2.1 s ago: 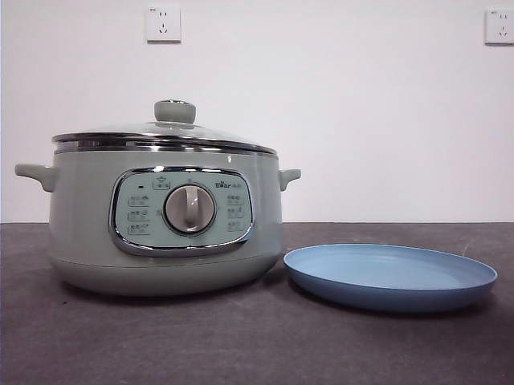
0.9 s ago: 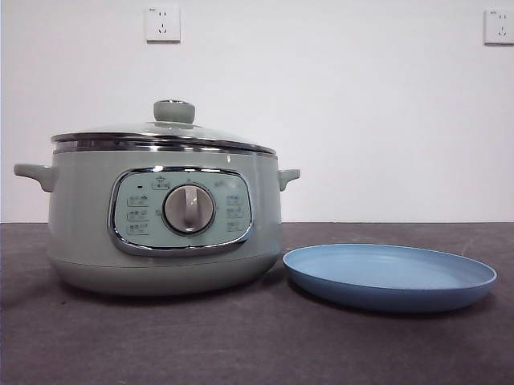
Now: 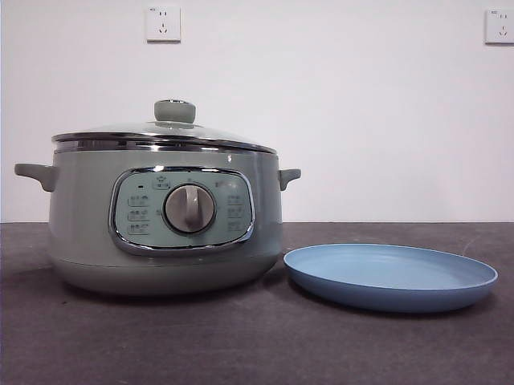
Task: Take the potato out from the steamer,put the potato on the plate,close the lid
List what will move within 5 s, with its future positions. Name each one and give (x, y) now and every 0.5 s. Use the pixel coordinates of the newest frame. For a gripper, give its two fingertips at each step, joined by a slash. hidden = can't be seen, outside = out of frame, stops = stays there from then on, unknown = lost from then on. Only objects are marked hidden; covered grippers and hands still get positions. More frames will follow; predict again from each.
left gripper: outside outside outside (141, 49)/(188, 31) (154, 109)/(200, 96) (154, 111)/(194, 107) (154, 103)/(193, 101) outside outside outside outside
right gripper: outside outside outside outside outside outside outside outside outside (155, 122)/(214, 145) (157, 196)/(210, 209)

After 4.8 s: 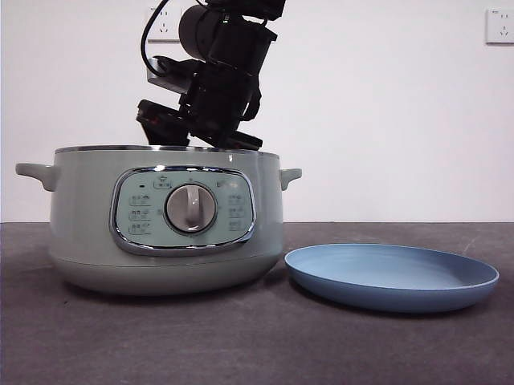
glass lid with knob: hidden hidden hidden hidden hidden hidden (175, 41) (179, 91) (175, 125) (167, 130) (165, 130)
orange-brown potato: hidden hidden (395, 21) (388, 161) (384, 250) (383, 257) stops
left gripper: outside outside outside outside outside outside outside (175, 91)/(212, 95) (167, 107)/(204, 106) (159, 117)/(196, 113) (158, 119)/(195, 114)
right gripper: (157, 196)/(210, 209) outside (369, 13)/(427, 3) (361, 153)/(411, 147) (354, 244)/(408, 240) (354, 135)/(412, 147) (401, 22)/(457, 32) (430, 0)/(483, 2) stops

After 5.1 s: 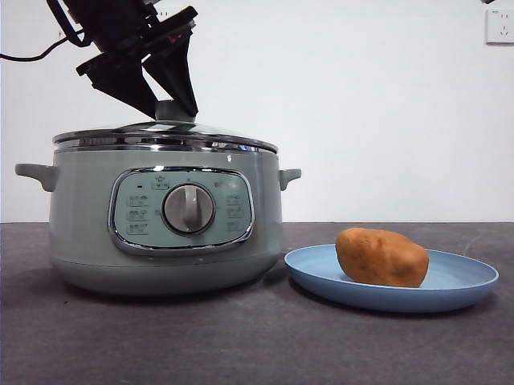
left gripper: (158, 119)/(195, 115) (156, 118)/(194, 114) (152, 111)/(191, 101) outside outside outside outside outside outside outside outside

